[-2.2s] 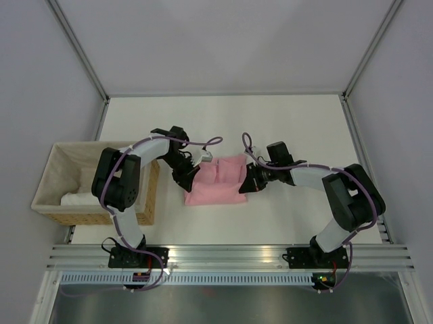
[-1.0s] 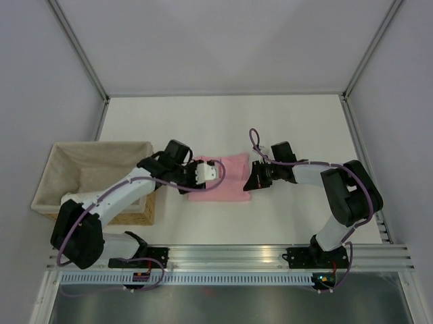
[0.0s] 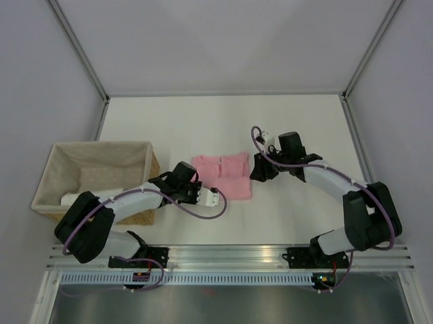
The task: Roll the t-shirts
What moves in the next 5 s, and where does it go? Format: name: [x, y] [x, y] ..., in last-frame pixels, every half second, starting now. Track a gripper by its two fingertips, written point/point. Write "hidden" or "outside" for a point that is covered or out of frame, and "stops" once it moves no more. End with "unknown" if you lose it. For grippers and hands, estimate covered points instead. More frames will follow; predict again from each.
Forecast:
pink t-shirt: [221, 177] [221, 175] [219, 176] [218, 185] [217, 188] [217, 186] [217, 188] [217, 189] [216, 184] [218, 182] [220, 180]
robot's left gripper: [195, 193]/[195, 193] [194, 186]/[194, 186] [193, 189]/[193, 189] [189, 201]/[189, 201] [191, 190]/[191, 190] [191, 188]/[191, 188] [190, 182]/[190, 182] [189, 190]/[189, 190] [186, 183]/[188, 186] [189, 161]/[192, 168] [194, 185]/[191, 201]
robot's right gripper: [250, 178]/[256, 174] [245, 204]/[249, 188] [245, 193]/[246, 189] [243, 206]/[243, 206] [245, 200]/[246, 195] [239, 194]/[244, 185] [239, 189]/[239, 189] [242, 198]/[242, 198] [241, 191]/[241, 191] [242, 188]/[242, 188] [242, 186]/[242, 186]

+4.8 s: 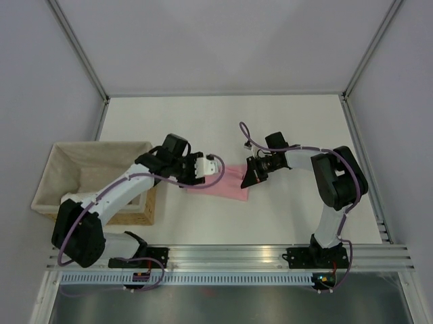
pink t-shirt: [219, 181] [221, 178] [224, 174] [227, 172] [228, 172] [228, 173] [225, 178] [218, 184] [218, 185] [216, 188] [219, 186]
robot's left gripper: [196, 168]/[197, 182] [195, 180]/[193, 195] [200, 178]/[200, 178] [200, 171]/[200, 171] [200, 177]/[200, 177] [201, 177]/[201, 177] [199, 181]/[199, 181] [196, 175]/[194, 196] [197, 179]/[197, 179] [191, 185]/[191, 185] [191, 174]/[192, 181]
robot's right gripper: [242, 186]/[242, 186] [242, 185]/[242, 185] [242, 184]/[244, 184] [256, 157]/[270, 143] [246, 182]/[257, 165] [242, 194]/[250, 175] [246, 189]/[246, 188] [240, 195]/[240, 195] [241, 198]/[241, 198] [242, 195]/[242, 195] [245, 195]/[245, 195]

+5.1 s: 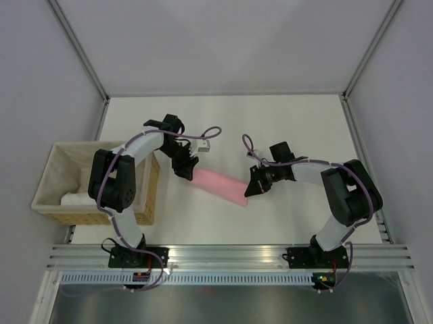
robot's left gripper: [192, 172]/[193, 180] [199, 170]/[199, 170] [194, 183]/[194, 183] [194, 177]/[194, 177] [193, 178]/[193, 178] [188, 173]/[192, 176] [181, 153]/[190, 165] [216, 169]/[213, 190] [217, 175]/[214, 195] [214, 180]/[211, 200] [214, 181]/[213, 200]
robot's right gripper: [245, 195]/[245, 195] [244, 192]/[244, 192] [244, 196]/[244, 196] [247, 193]/[252, 193] [246, 184]/[255, 184] [243, 185]/[245, 185] [243, 182]/[244, 182] [242, 182]/[246, 183] stops

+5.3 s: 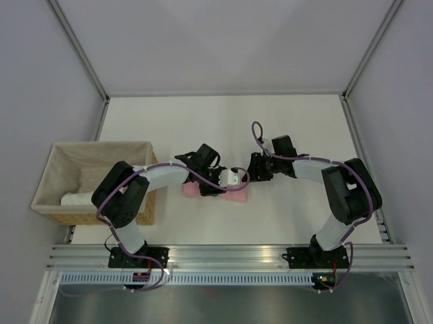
pink t-shirt: [215, 189] [209, 184] [201, 176] [182, 163] [162, 150] [143, 137] [111, 157] [107, 171] [111, 174] stops
robot's left gripper: [217, 186]/[216, 196] [217, 186]/[217, 192] [203, 177]/[204, 182] [199, 158]/[201, 163] [185, 141]/[187, 146] [144, 129]/[147, 135] [107, 152]/[111, 157] [97, 168]/[101, 172] [107, 173]/[109, 179] [107, 168]/[108, 174] [108, 169]/[109, 174]
robot's right gripper: [242, 180]/[249, 180] [248, 172]/[255, 171] [251, 171]/[258, 171] [252, 171]/[259, 170] [251, 161]/[258, 161] [245, 142]/[252, 141] [241, 137]/[248, 135] [239, 140]/[246, 138] [239, 142]/[245, 140] [239, 145]/[246, 143] [240, 147]/[247, 145]

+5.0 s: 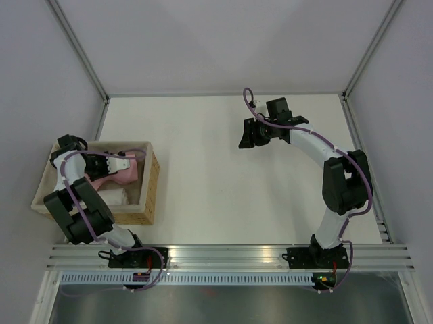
pink t-shirt: [112, 171] [108, 167] [110, 175] [110, 179] [110, 180] [109, 179] stops
robot's left gripper: [108, 169]/[109, 174] [104, 160]/[105, 166] [112, 179]/[112, 184] [112, 183]/[113, 188] [112, 183]/[112, 189] [111, 183]/[111, 188] [107, 170]/[110, 187] [105, 167]/[108, 187] [98, 161]/[102, 182] [97, 167]/[101, 188] [92, 156]/[99, 178]
robot's right gripper: [240, 147]/[247, 145] [240, 145]/[248, 143] [239, 149]/[247, 147] [238, 150]/[246, 148] [237, 151]/[245, 148] [237, 151]/[245, 148] [237, 151]/[245, 148] [236, 151]/[244, 148] [235, 157]/[243, 153] stops

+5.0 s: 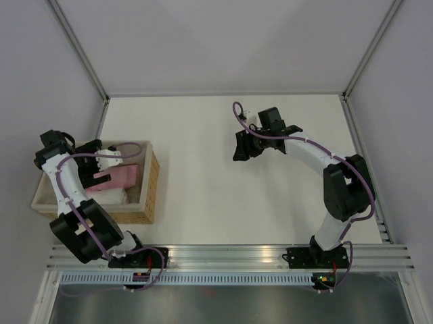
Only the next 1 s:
robot's left gripper: [93, 158]/[99, 180] [78, 144]/[104, 153] [14, 150]/[48, 144]
robot's right gripper: [234, 159]/[241, 155] [228, 120]/[236, 114] [231, 110]/[242, 105]

